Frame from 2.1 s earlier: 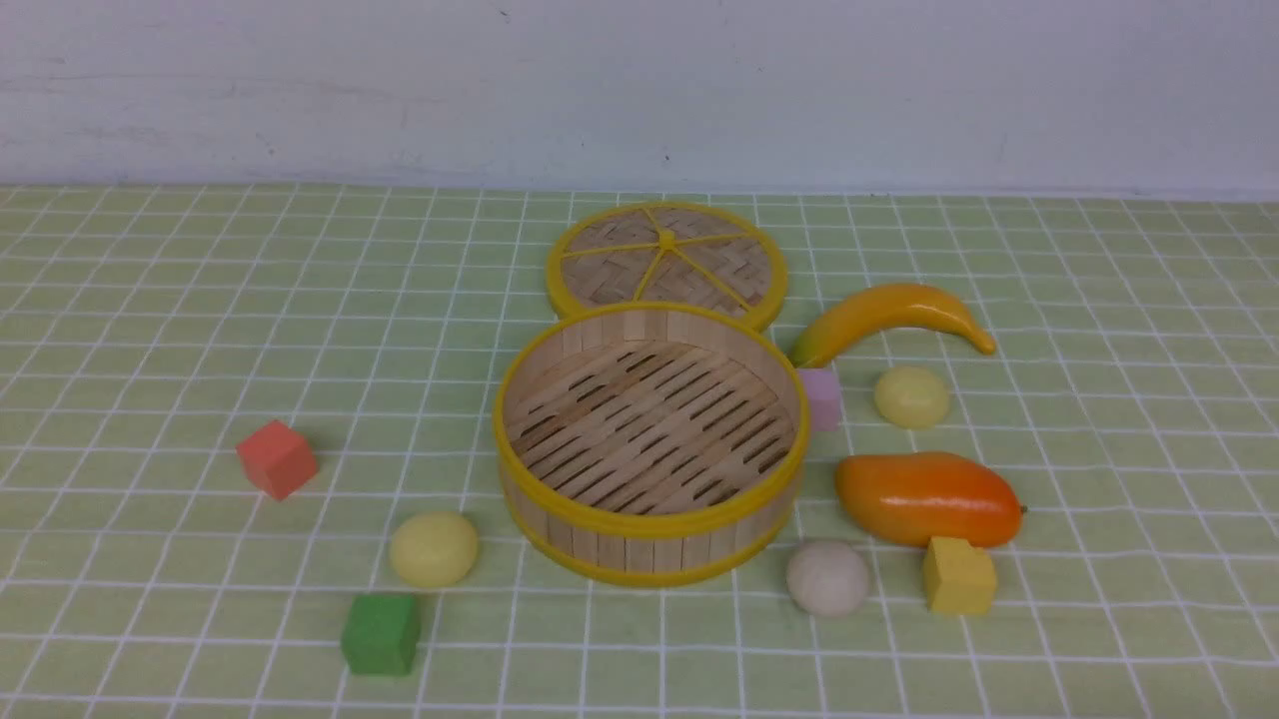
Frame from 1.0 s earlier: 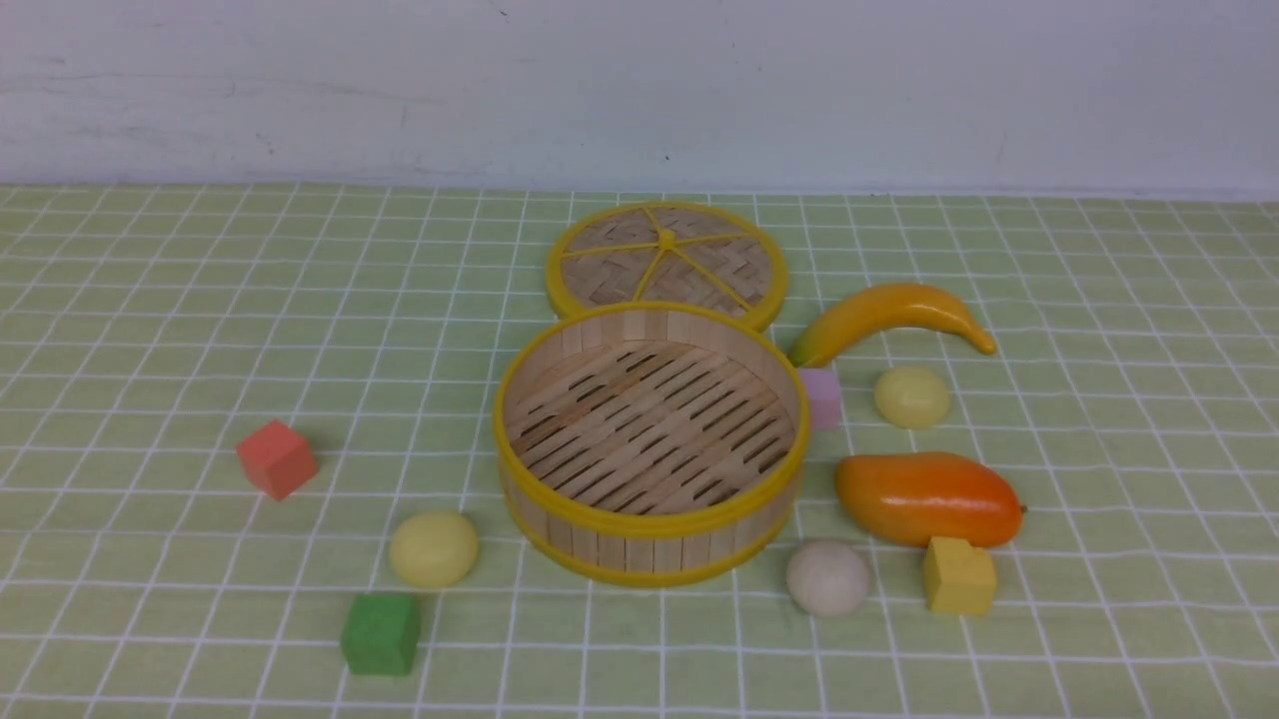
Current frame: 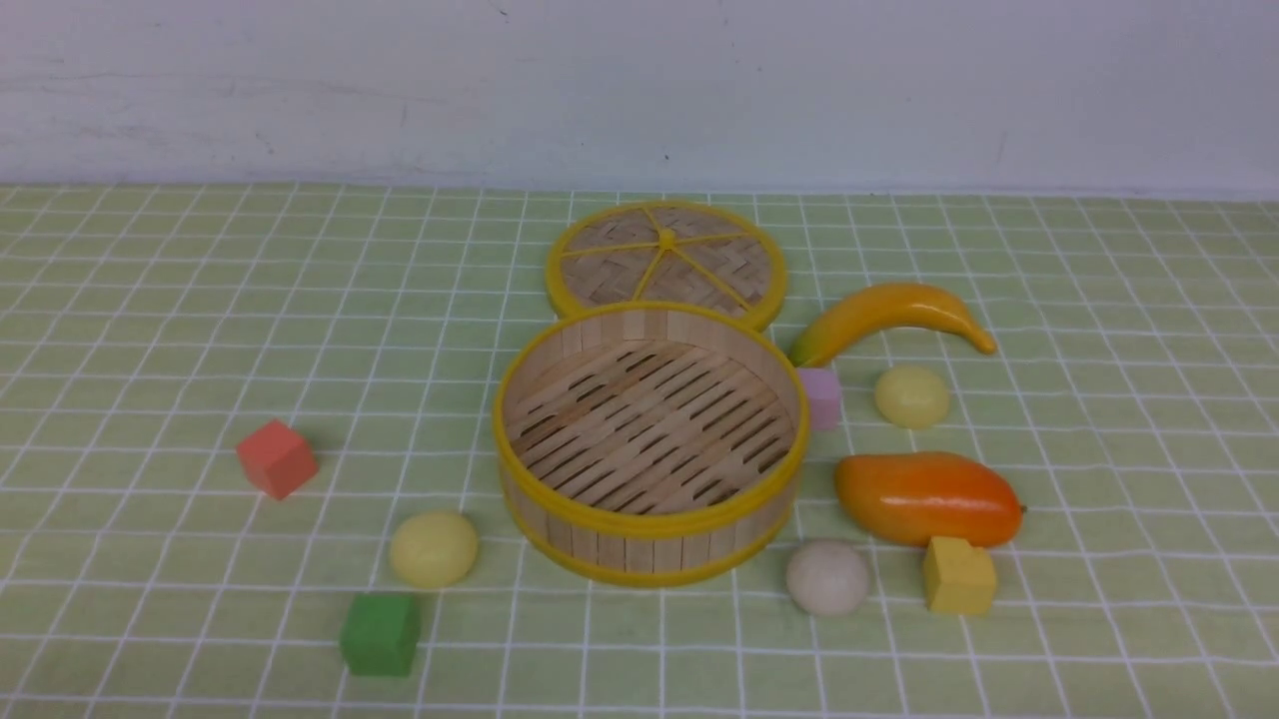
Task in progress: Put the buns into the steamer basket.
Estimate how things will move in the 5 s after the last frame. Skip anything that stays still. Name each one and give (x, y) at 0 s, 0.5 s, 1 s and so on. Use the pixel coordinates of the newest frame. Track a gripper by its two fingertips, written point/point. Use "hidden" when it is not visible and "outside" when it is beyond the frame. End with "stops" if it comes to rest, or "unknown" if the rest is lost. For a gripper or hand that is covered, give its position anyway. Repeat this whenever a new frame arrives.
yellow bun: (434, 549) (434, 549) (434, 549) (434, 550) (434, 551) (454, 524) (545, 409) (583, 448) stops
robot's left gripper: outside outside (241, 474)/(285, 458) (386, 487)/(427, 492) (416, 524)/(455, 527) (433, 532)/(433, 532) (560, 361)/(560, 361) (557, 421)/(593, 419) (352, 147)/(411, 142) outside outside

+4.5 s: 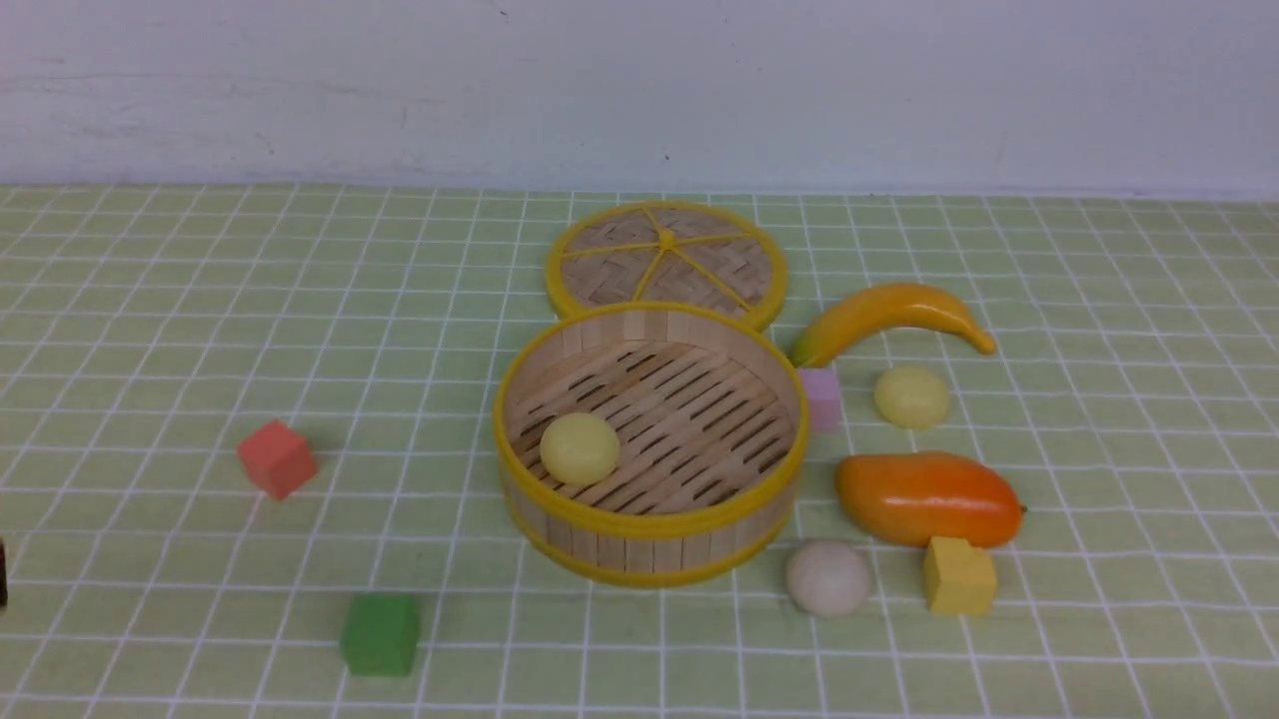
robot's right gripper: outside outside outside outside outside outside outside outside outside (1194, 420)/(1242, 423) (928, 385)/(964, 381)

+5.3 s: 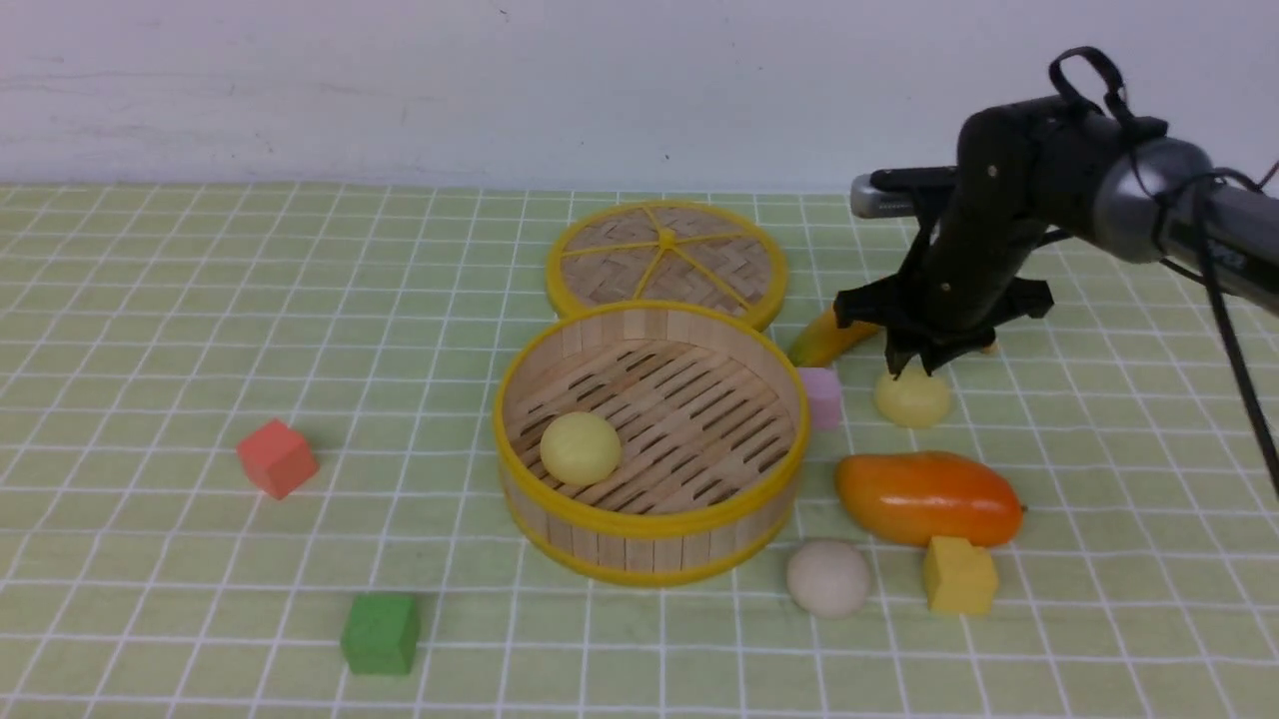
yellow bun: (911, 395) (914, 394) (881, 359) (699, 377) (713, 407) (703, 401) stops
white bun: (827, 577) (827, 577) (827, 577) (827, 577) (827, 577) (827, 577) (827, 577) (824, 580) (780, 421) (753, 414) (733, 455)
robot's right gripper: (893, 365)/(926, 363) (903, 381)/(915, 379) (920, 292)/(921, 292) (704, 343)/(707, 343) (723, 383)/(786, 369) (788, 495)/(861, 467) (820, 549)/(861, 535) (821, 571)/(835, 566) (797, 388)/(802, 388) (719, 440)/(729, 439) (759, 430)/(834, 414)

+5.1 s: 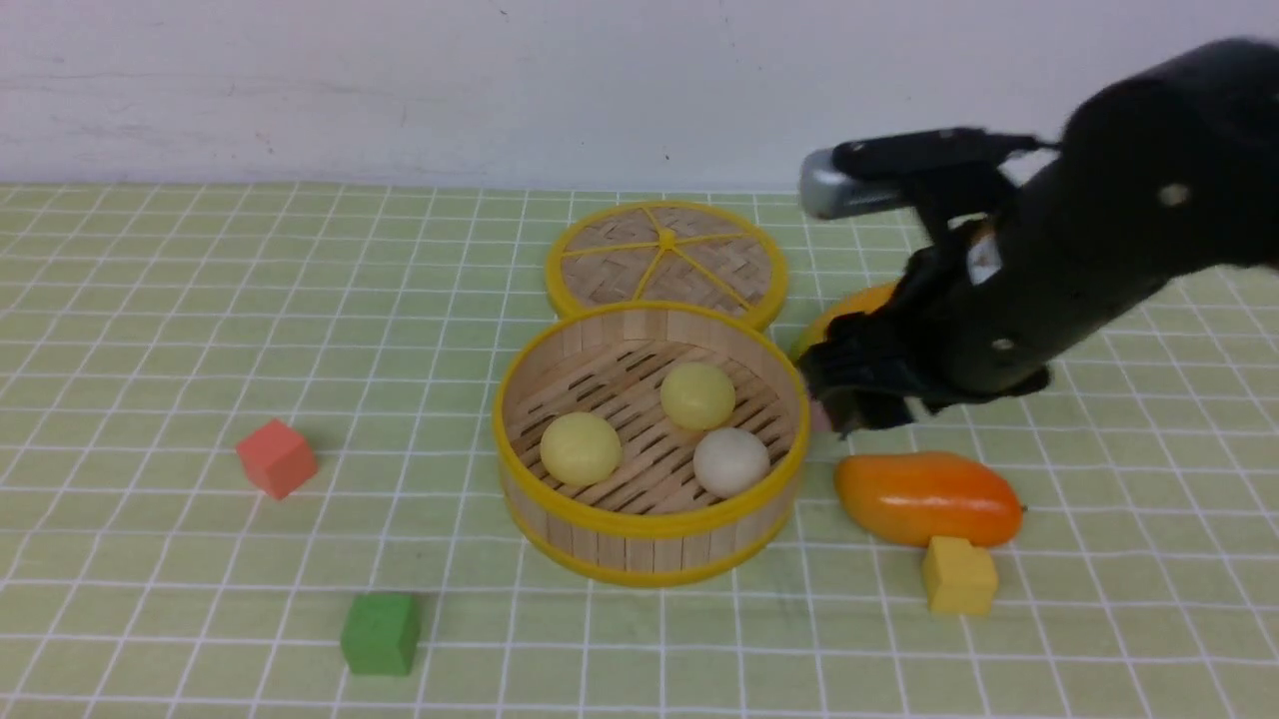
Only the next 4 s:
robot's right gripper: (827, 417)/(909, 396) outside outside outside outside outside stops

